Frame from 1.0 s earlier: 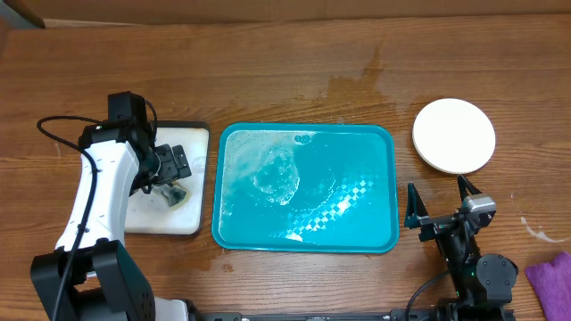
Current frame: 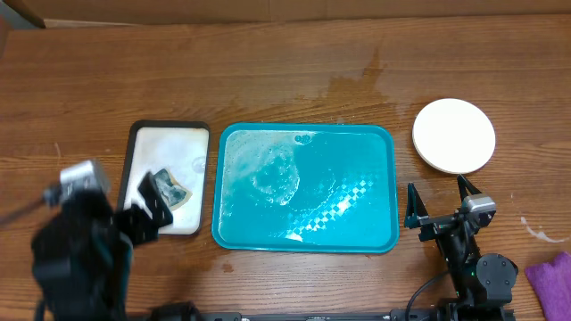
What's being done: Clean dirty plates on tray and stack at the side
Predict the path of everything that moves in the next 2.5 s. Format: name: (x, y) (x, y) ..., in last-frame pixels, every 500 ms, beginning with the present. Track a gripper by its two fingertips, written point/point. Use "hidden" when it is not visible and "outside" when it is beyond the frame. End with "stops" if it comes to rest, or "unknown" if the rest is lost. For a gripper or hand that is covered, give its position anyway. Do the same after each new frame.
robot's left gripper: (95, 200)/(153, 180) (124, 192)/(171, 177) (139, 180)/(184, 176) (153, 194)/(195, 186) stops

